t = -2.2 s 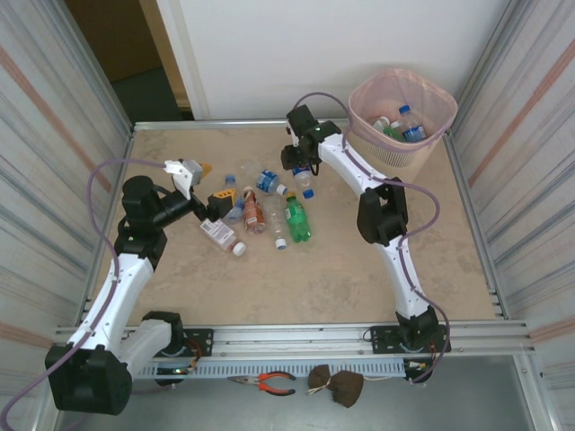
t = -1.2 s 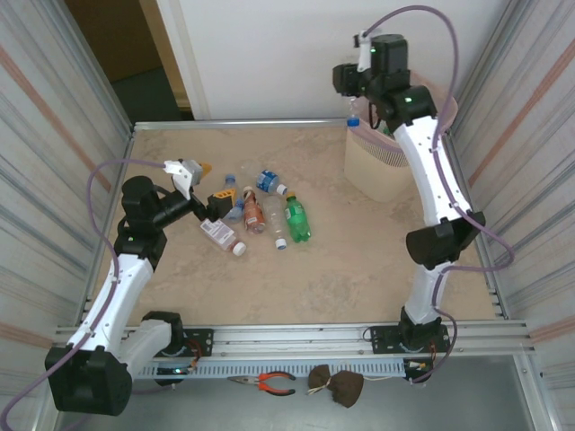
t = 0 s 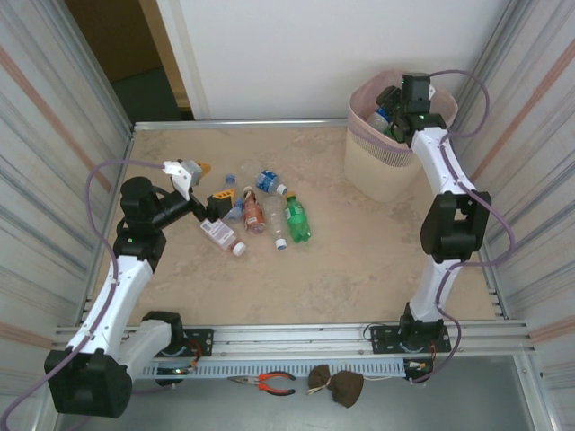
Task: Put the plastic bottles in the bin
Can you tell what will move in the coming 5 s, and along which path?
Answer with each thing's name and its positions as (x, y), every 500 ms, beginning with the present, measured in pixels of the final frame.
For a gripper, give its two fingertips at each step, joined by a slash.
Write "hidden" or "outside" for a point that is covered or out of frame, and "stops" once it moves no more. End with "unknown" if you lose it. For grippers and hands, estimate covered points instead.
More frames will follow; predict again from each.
green soda bottle: (297, 218) (297, 218) (297, 218) (297, 218) (297, 218) (297, 218) (297, 218) (297, 218) (298, 218) (304, 217) (309, 215)
robot's right gripper: (386, 98)/(399, 110) (369, 110)/(383, 121) (369, 116)/(388, 130) (373, 101)/(396, 117) (376, 89)/(399, 102) (356, 96)/(382, 103) (311, 140)/(337, 140) (293, 193)/(316, 190) (290, 214)/(312, 211) (291, 214)/(312, 212) (299, 211)/(318, 210)

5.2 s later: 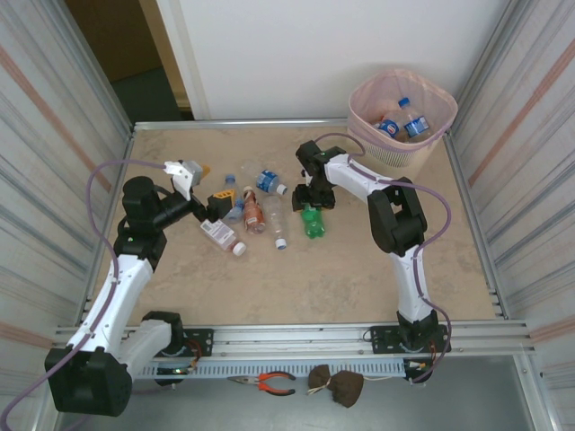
green soda bottle: (311, 215) (311, 215) (311, 203) (330, 173) (360, 135) (390, 97) (385, 101) (378, 111) stops
robot's right gripper: (300, 210)/(319, 209) (300, 209)/(318, 209) (301, 200)/(318, 199) (307, 165)/(325, 165) (349, 107)/(368, 110) (401, 72)/(414, 85) (383, 94)/(389, 110) (373, 109)/(381, 125) (376, 100)/(388, 124) (387, 88)/(400, 113) (374, 86)/(393, 105)

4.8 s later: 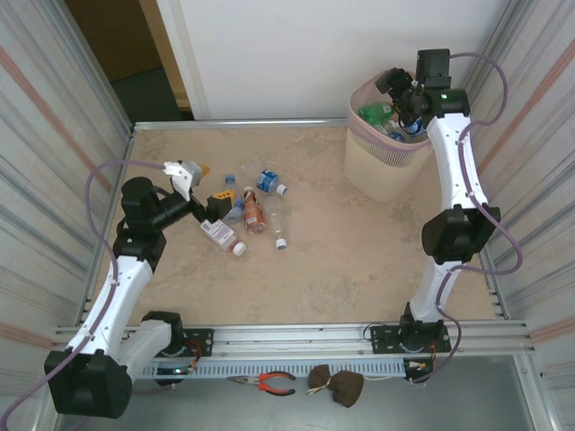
clear unlabelled bottle with white cap: (276, 221) (276, 221) (276, 221) (276, 221) (280, 222) (279, 221) (282, 206) (302, 169) (357, 120) (410, 101) (415, 113)
robot's right gripper: (383, 86)/(399, 108) (350, 94)/(374, 108) (302, 147)/(328, 150) (276, 194)/(299, 192) (269, 216)/(291, 213) (268, 217)/(287, 215) (270, 201)/(289, 200) (293, 154)/(313, 157) (356, 89)/(376, 97) (411, 74)/(432, 82) (420, 104)/(441, 108)

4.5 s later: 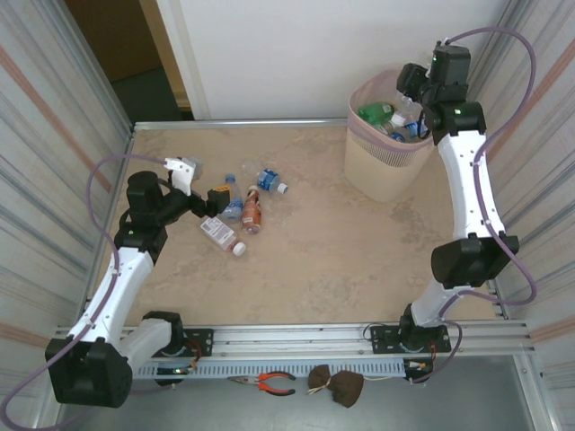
clear unlabelled bottle with white cap: (410, 101) (415, 113) (420, 126) (424, 131) (426, 131) stops
robot's right gripper: (410, 74)/(432, 82) (420, 103)/(441, 107) (415, 129)/(440, 133) (422, 108)/(452, 116) (433, 113)/(445, 118) (436, 116)/(446, 121) (419, 101)/(434, 106) (338, 129)/(358, 126) (285, 158)/(301, 148) (259, 166)/(274, 153) (250, 174)/(266, 159)

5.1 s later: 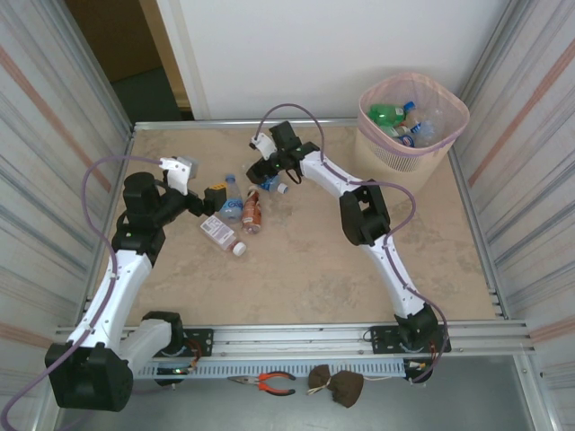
Pepsi bottle with blue cap: (403, 139) (403, 139) (403, 139) (403, 139) hidden (403, 139) (403, 139) hidden (402, 145) (402, 145) (402, 151)
blue-label bottle with white cap: (264, 178) (265, 176) (270, 158) (277, 135) (330, 88) (396, 94) (398, 121) (393, 132) (392, 138) (391, 138) (389, 142)
robot's right gripper: (250, 175)/(265, 160) (253, 181)/(266, 167) (258, 176)/(269, 165) (267, 136)/(280, 126) (318, 85)/(335, 77) (385, 87)/(404, 83) (385, 119)/(401, 117) (378, 134)/(396, 133) (377, 121)/(401, 120) (379, 119)/(390, 119) (376, 138)/(389, 137)

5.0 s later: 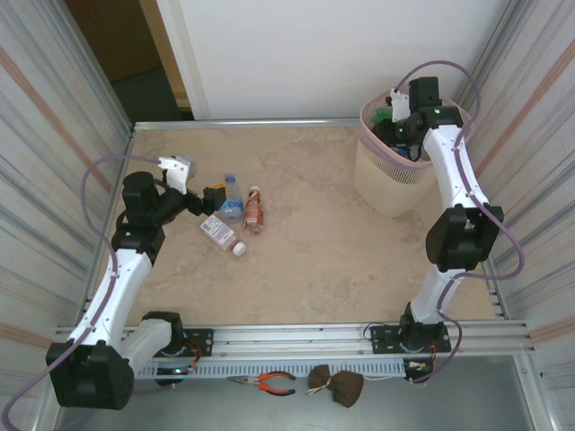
reddish-brown tea bottle: (253, 212) (253, 212) (253, 212) (253, 212) (253, 212) (253, 212) (260, 199) (268, 182) (277, 165) (325, 127) (381, 92)
robot's right gripper: (376, 138)/(389, 137) (373, 124)/(390, 122) (330, 131)/(347, 125) (271, 177)/(290, 172) (252, 202)/(276, 204) (242, 212)/(264, 214) (246, 218)/(266, 220) (249, 216)/(266, 218) (261, 179)/(279, 182) (301, 143)/(320, 144) (373, 106)/(393, 109)

